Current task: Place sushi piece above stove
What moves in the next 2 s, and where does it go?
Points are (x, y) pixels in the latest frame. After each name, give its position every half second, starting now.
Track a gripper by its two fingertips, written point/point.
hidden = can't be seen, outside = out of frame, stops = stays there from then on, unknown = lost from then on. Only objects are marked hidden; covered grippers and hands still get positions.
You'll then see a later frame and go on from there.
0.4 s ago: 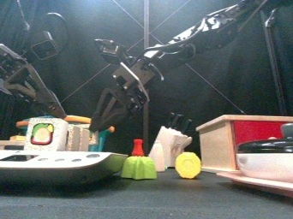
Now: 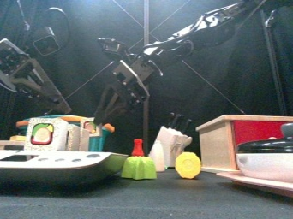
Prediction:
toy sushi piece: (91, 127) (96, 122) (95, 147) hidden hidden
robot's left gripper: (74, 99)/(64, 84) (72, 95)/(60, 84) (68, 99)/(56, 89) (66, 102)/(53, 91) (66, 102)/(53, 91)
robot's right gripper: (97, 112)/(106, 116) (97, 119)/(107, 120) (93, 139)/(105, 140) (94, 147)/(107, 149) (93, 149)/(110, 151)

